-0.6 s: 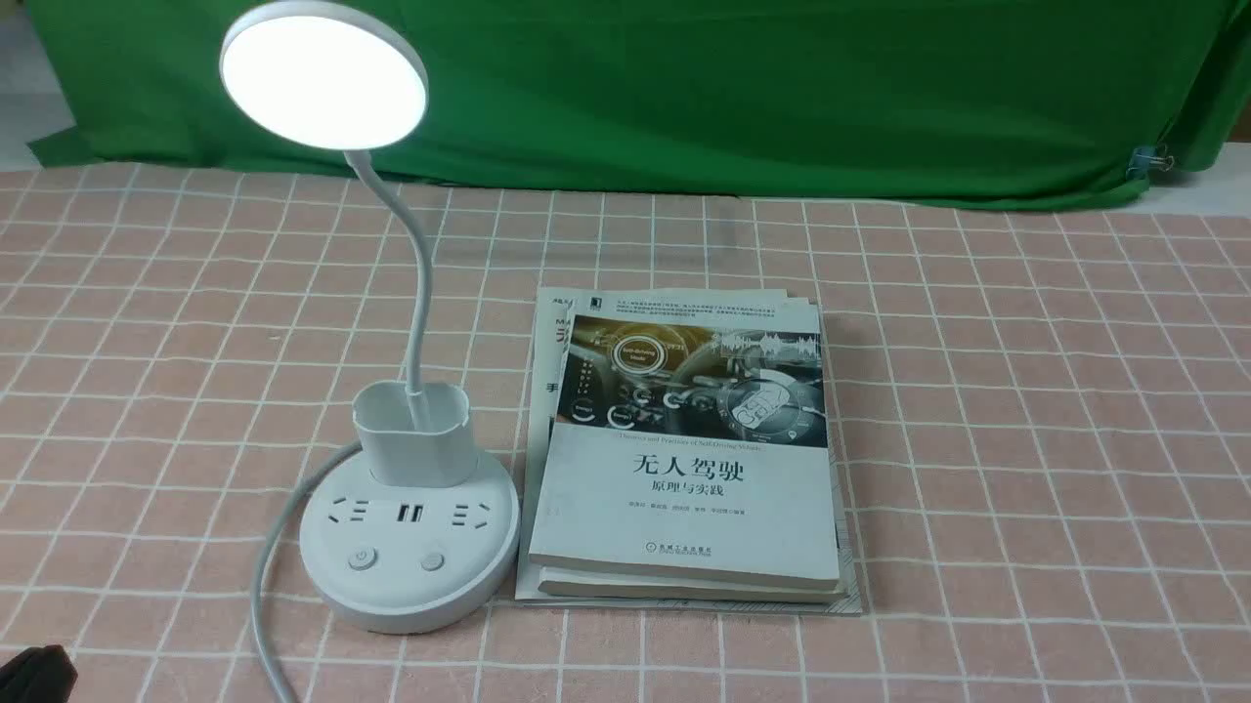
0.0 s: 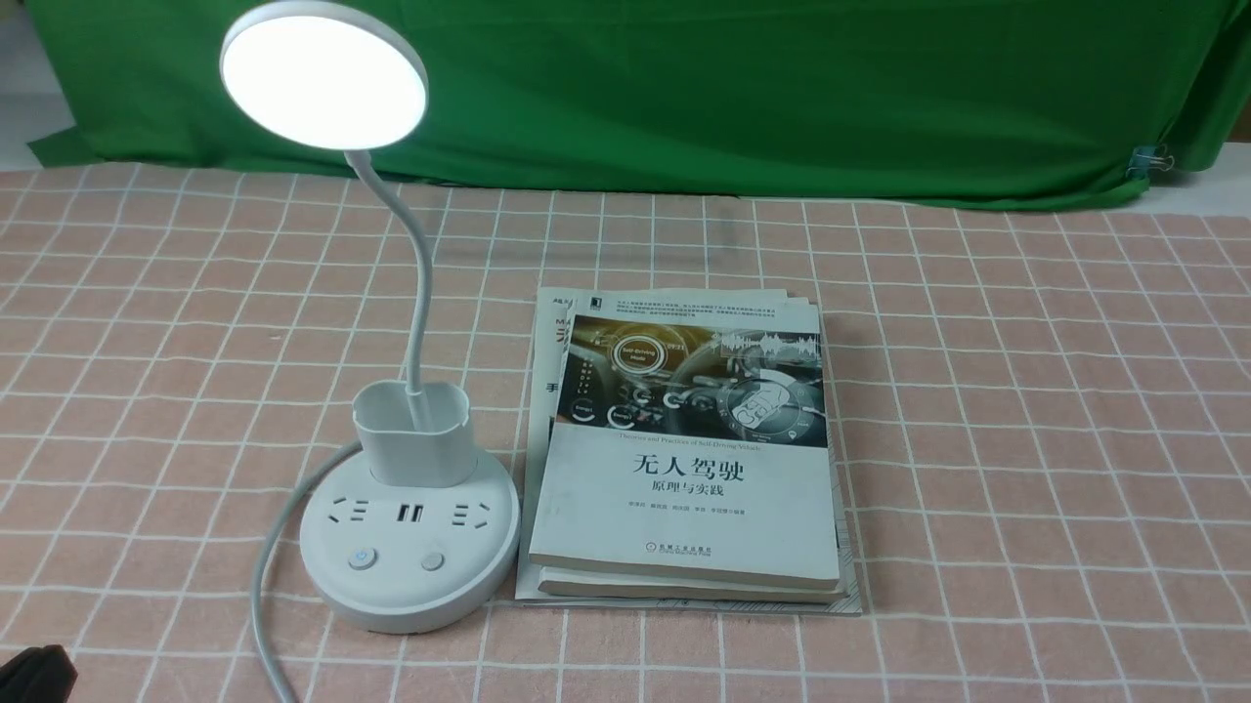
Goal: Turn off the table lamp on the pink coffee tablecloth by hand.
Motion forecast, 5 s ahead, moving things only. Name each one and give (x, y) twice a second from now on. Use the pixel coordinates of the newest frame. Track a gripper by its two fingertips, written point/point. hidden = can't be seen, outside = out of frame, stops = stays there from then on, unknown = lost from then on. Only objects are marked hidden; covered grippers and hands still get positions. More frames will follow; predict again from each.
robot's left gripper: (35, 635)/(38, 636) outside (102, 559)/(104, 558) (312, 558)/(312, 558) (444, 518)/(444, 518) (457, 529)/(457, 529) (450, 507)/(450, 507) (450, 515)/(450, 515) (435, 502)/(435, 503) (310, 498)/(311, 498) (241, 542)/(242, 543)

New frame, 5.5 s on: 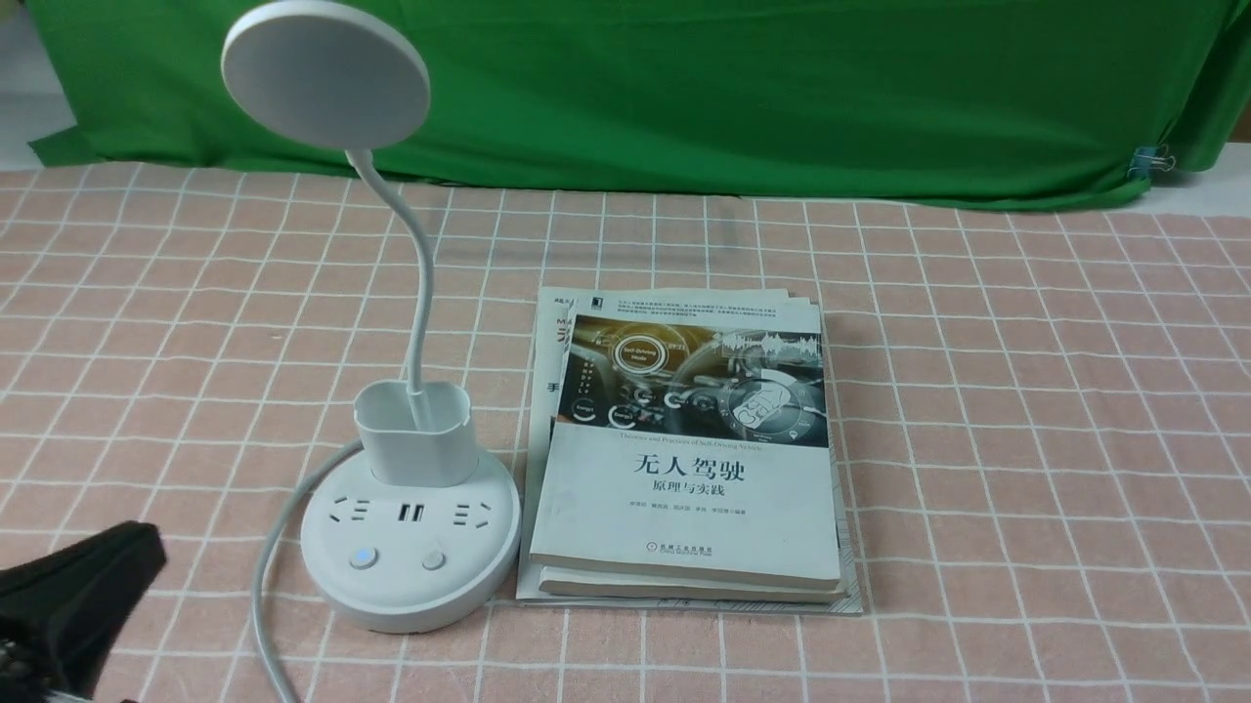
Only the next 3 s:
robot's left gripper: (139, 510)/(140, 511) (41, 583)/(41, 583) (74, 637)/(75, 637) (55, 637)/(57, 637) stops

